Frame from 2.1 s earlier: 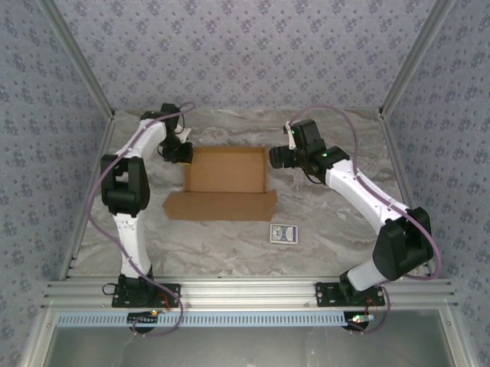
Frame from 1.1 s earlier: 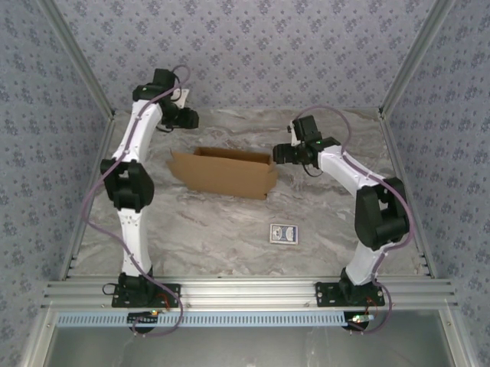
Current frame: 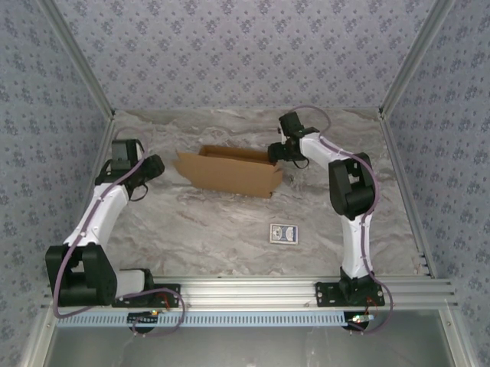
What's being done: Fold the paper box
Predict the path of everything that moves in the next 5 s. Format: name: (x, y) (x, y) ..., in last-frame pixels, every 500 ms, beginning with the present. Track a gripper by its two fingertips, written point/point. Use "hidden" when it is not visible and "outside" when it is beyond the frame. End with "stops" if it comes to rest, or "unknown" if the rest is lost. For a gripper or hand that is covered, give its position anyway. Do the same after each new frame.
brown cardboard box: (230, 171) (244, 170) (252, 169) (252, 169) (253, 166) (244, 168) (226, 168) (217, 167) (220, 167) (228, 166) (234, 165)
robot's left gripper: (144, 170)/(158, 164) (172, 179)/(186, 175) (191, 177)/(204, 174) (200, 174)/(211, 171) (203, 165)/(214, 161) (196, 150)/(207, 145) (167, 151)/(177, 144) (160, 160)/(170, 152) (179, 160)/(189, 153) (215, 145)/(225, 141) (203, 131)/(214, 127)
robot's right gripper: (274, 157)/(293, 156) (295, 171)/(314, 172) (292, 164)/(310, 167) (286, 155)/(301, 158) (281, 165)/(295, 168) (273, 175)/(285, 180) (243, 182)/(255, 185) (249, 190)/(265, 188) (249, 190)/(265, 188) (270, 191)/(287, 190) (276, 220)/(300, 218)

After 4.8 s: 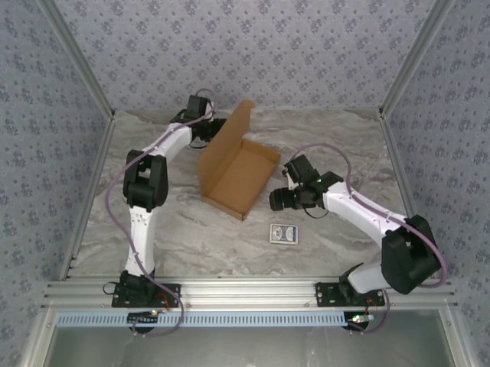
deck of playing cards: (284, 234) (284, 234) (284, 234) (284, 234) hidden hidden hidden (244, 181) (244, 181) (244, 182) (242, 185)
robot's left gripper: (219, 134)/(229, 130) (185, 139)/(198, 135) (182, 151)/(195, 147) (181, 152)/(194, 148) (176, 154)/(189, 150) (159, 159)/(175, 152) (153, 160)/(169, 152) (153, 166)/(169, 159) (163, 182)/(178, 174) (177, 198)/(191, 191) (181, 210)/(193, 204)
robot's right gripper: (275, 203)/(296, 201) (271, 230)/(299, 229) (271, 231)/(299, 232) (271, 232)/(297, 233) (263, 211)/(287, 203) (241, 179)/(257, 164) (237, 187)/(251, 170) (236, 183)/(252, 166) (263, 153)/(284, 145) (257, 155)/(275, 150) (257, 165)/(275, 161)

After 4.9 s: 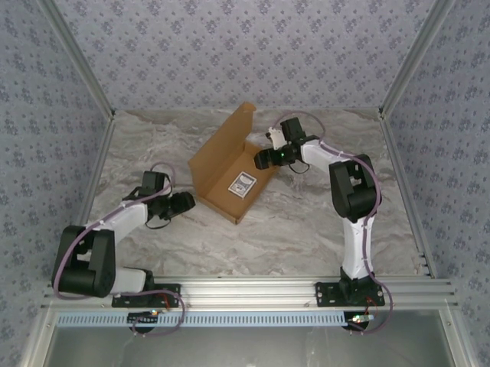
brown cardboard box: (232, 167) (234, 171) (240, 167) (247, 163) (250, 161) (250, 161) (250, 161) (250, 160) (248, 158) (247, 159) (247, 162)
robot's left gripper: (180, 210)/(192, 203) (185, 208)/(196, 202) (191, 189)/(201, 183) (185, 175)/(197, 168) (171, 160)/(187, 155) (181, 160)/(199, 162) (191, 147)/(205, 150) (201, 147)/(205, 148) (204, 146)/(205, 146) (205, 146)/(205, 146) (206, 151)/(207, 151)
robot's right gripper: (257, 163)/(275, 159) (260, 171)/(278, 168) (269, 181)/(289, 181) (279, 180)/(300, 182) (298, 150)/(318, 144) (294, 135)/(308, 122) (290, 133)/(298, 124) (290, 132)/(294, 128) (285, 136)/(288, 135) (283, 137)/(287, 137) (286, 142)/(288, 142)

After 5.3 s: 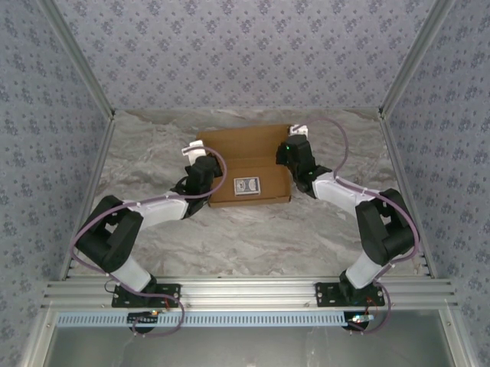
brown cardboard box: (247, 165) (247, 172) (247, 178) (247, 184) (247, 186) stops
robot's left gripper: (206, 155)/(206, 155) (205, 161)/(205, 161) (204, 167)/(205, 167) (204, 172)/(206, 172) (201, 183)/(208, 182) (195, 183)/(208, 182) (189, 178)/(203, 179) (186, 147)/(204, 149) (207, 141)/(224, 146) (210, 156)/(225, 161) (211, 166)/(226, 170)
robot's right gripper: (285, 144)/(287, 144) (286, 150)/(287, 150) (286, 158)/(287, 159) (287, 168)/(289, 168) (289, 168)/(291, 168) (289, 168)/(290, 168) (289, 167)/(290, 167) (289, 167)/(290, 167) (289, 167)/(290, 167) (287, 169)/(292, 169) (285, 175)/(297, 174)

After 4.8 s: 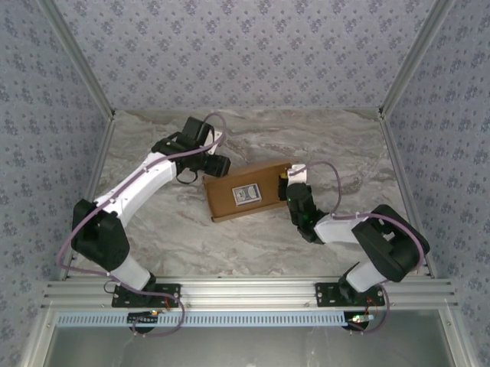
brown cardboard box: (248, 190) (249, 190) (250, 190) (250, 190) (250, 192) (250, 190) (258, 180) stops
robot's left gripper: (210, 162)/(225, 167) (215, 169)/(229, 174) (217, 179)/(231, 184) (216, 179)/(231, 184) (195, 185)/(212, 185) (209, 198)/(220, 196) (217, 188)/(226, 187) (213, 187)/(226, 187) (206, 174)/(223, 176) (218, 155)/(232, 156) (227, 165)/(240, 165)
robot's right gripper: (285, 173)/(295, 173) (296, 179)/(311, 178) (298, 164)/(319, 162) (280, 179)/(297, 176) (279, 183)/(295, 181) (279, 179)/(294, 178) (285, 170)/(297, 169) (282, 163)/(295, 161) (282, 171)/(298, 167) (269, 217)/(285, 213) (267, 212)/(282, 210)

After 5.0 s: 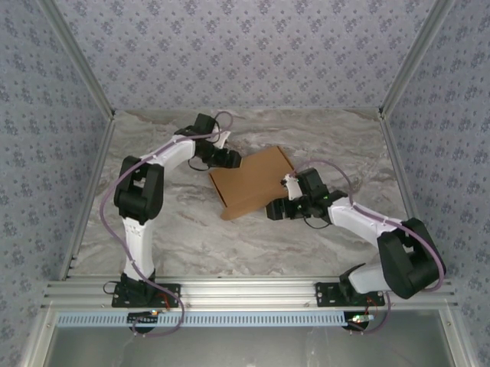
robot's left gripper: (227, 165)/(240, 165) (218, 179)/(232, 179) (225, 167)/(238, 167) (232, 172)/(243, 172) (233, 173)/(239, 171) (233, 174)/(237, 172) stops
robot's right gripper: (267, 212)/(283, 210) (278, 205)/(292, 207) (277, 200)/(287, 205) (277, 198)/(281, 200) (278, 190)/(279, 191) (277, 182)/(278, 182) (276, 174)/(277, 175) (275, 169)/(275, 169) (273, 165)/(273, 165) (270, 162)/(271, 162) (268, 159)/(268, 159)

